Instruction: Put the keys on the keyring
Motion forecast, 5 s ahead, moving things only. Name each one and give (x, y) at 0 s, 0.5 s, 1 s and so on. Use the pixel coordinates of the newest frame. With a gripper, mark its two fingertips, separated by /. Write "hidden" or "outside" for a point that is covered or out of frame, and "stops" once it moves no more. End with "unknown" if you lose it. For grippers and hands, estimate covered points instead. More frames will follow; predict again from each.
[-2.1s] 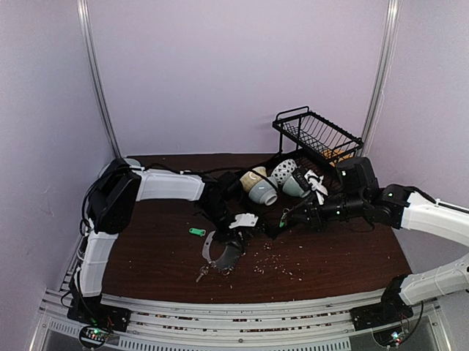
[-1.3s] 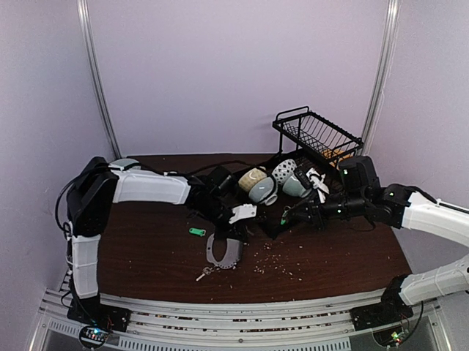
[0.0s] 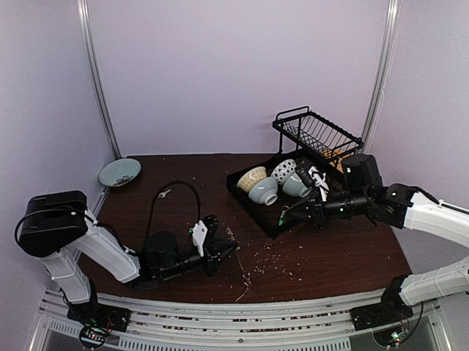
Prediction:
metal keyring plate with rings: (240, 262) (245, 260) (252, 252) (258, 244) (258, 242) (258, 244) (259, 249) (246, 254) (234, 251) (230, 252) (227, 253)
key with green tag: (282, 216) (276, 219) (279, 214) (283, 209) (289, 207) (288, 209) (280, 213) (278, 215) stops
left gripper: (238, 243)/(237, 246) (245, 242)/(245, 245) (245, 238)/(244, 242) (244, 235)/(244, 238) (244, 244)/(244, 247) (246, 251)/(245, 254) (250, 256)/(248, 259) (237, 247)/(232, 252) (226, 245)/(217, 251) (223, 259)/(210, 265) (220, 257)/(204, 265)
right gripper: (287, 209)/(287, 212) (280, 212)/(281, 215) (284, 207)/(285, 210) (289, 201)/(289, 204) (293, 200)/(294, 203) (291, 202)/(292, 205) (283, 207)/(284, 210) stops

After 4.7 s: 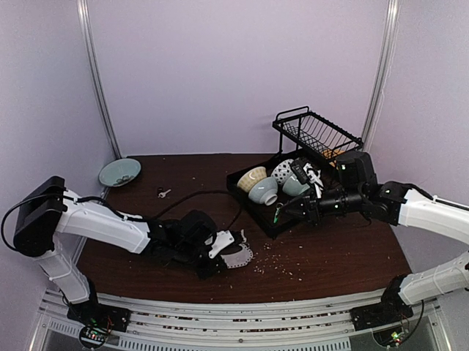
metal keyring plate with rings: (228, 253) (227, 254) (226, 254) (226, 254) (226, 254) (227, 253) (220, 268) (211, 275) (219, 273) (234, 275) (236, 270)
left gripper: (221, 266)/(206, 273) (218, 249)/(202, 258) (223, 270)/(201, 272) (221, 270)/(203, 273) (218, 270)/(207, 272) (215, 268)/(209, 270) (214, 267)/(209, 268) (215, 263)/(211, 264) (222, 259)/(218, 260) (231, 258)/(229, 261) (235, 252)/(233, 255)

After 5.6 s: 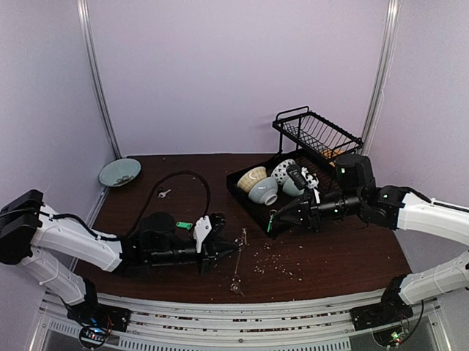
metal keyring plate with rings: (238, 263) (236, 258) (234, 258) (232, 262) (246, 262) (248, 262) (240, 260) (215, 262) (189, 252) (193, 257) (196, 261)
left gripper: (239, 245)/(238, 248) (231, 241)/(230, 244) (236, 238)/(235, 241) (240, 246)/(238, 249) (247, 245)/(244, 248) (245, 248)/(241, 250) (235, 253)/(231, 254) (213, 253)/(208, 254) (194, 250)/(190, 250) (206, 260)/(195, 258) (218, 245)/(203, 251)

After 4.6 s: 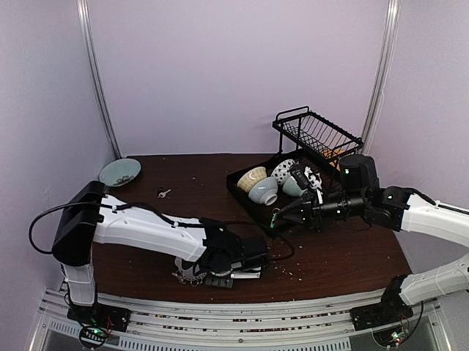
metal keyring plate with rings: (196, 261) (196, 261) (196, 261) (196, 261) (196, 261) (196, 261) (196, 259) (204, 263) (243, 268) (253, 268) (261, 244)
key with green tag: (273, 219) (275, 220) (275, 222) (276, 220) (276, 222) (276, 223) (276, 222) (276, 223) (274, 225) (274, 232) (285, 219)
left gripper: (212, 264)/(199, 262) (220, 240)/(204, 248) (217, 250)/(202, 257) (213, 261)/(201, 267) (209, 265)/(200, 270) (206, 268)/(200, 271) (203, 269)/(200, 271) (204, 269)/(201, 272) (234, 255)/(232, 259) (250, 257)/(248, 261) (256, 236)/(254, 239)
right gripper: (278, 212)/(278, 215) (278, 212)/(279, 215) (279, 213)/(280, 215) (280, 213)/(281, 216) (280, 214)/(281, 216) (280, 214)/(281, 216) (280, 214)/(281, 216) (280, 214)/(281, 216) (279, 217)/(279, 220) (278, 223)/(279, 226) (289, 206)/(290, 209)

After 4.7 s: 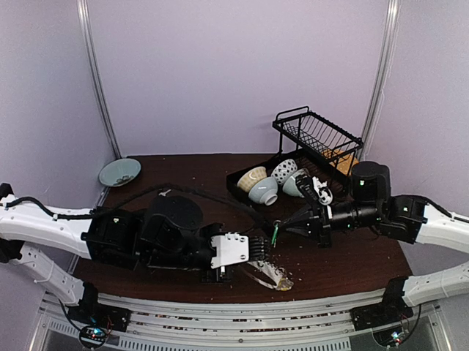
metal keyring plate with rings: (259, 270) (262, 229) (263, 229) (265, 229) (263, 228) (257, 228) (244, 220) (248, 242) (255, 258) (261, 256) (264, 256)
key with green tag: (275, 234) (291, 210) (278, 214) (267, 223) hidden hidden (284, 209) (279, 214) (275, 223) (272, 243) (266, 254)
left gripper: (256, 260)/(254, 263) (256, 222)/(255, 226) (255, 219)/(254, 222) (254, 216)/(254, 220) (253, 216)/(253, 220) (248, 216)/(247, 219) (237, 211)/(235, 215) (247, 236)/(245, 240) (255, 253)/(254, 256) (257, 251)/(255, 254) (259, 250)/(258, 253)
right gripper: (279, 224)/(280, 227) (295, 196)/(296, 199) (283, 202)/(284, 205) (273, 212)/(274, 215) (271, 220)/(272, 222) (279, 212)/(280, 215) (288, 198)/(289, 202) (283, 204)/(283, 208) (278, 215)/(279, 218) (275, 236)/(276, 239) (269, 248)/(271, 250)

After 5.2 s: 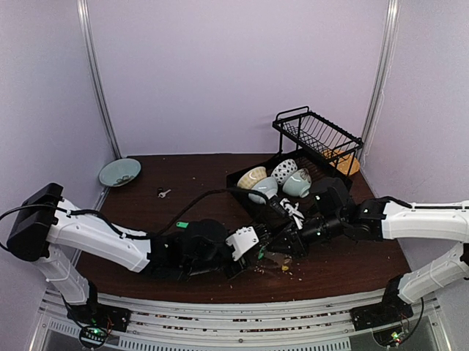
metal keyring plate with rings: (265, 257) (264, 255) (263, 253) stops
left gripper: (259, 250)/(258, 254) (259, 249)/(257, 252) (258, 247)/(257, 251) (257, 247)/(256, 251) (257, 247)/(255, 251) (256, 246)/(255, 250) (255, 246)/(254, 250) (255, 245)/(254, 249) (255, 244)/(254, 247) stops
right gripper: (266, 246)/(267, 249) (265, 248)/(266, 251) (263, 246)/(264, 249) (262, 244)/(264, 247) (262, 243)/(264, 246) (263, 243)/(264, 246) (263, 243)/(264, 246) (265, 242)/(267, 246) (269, 239)/(271, 246) (268, 224)/(268, 234) (261, 231)/(262, 242)

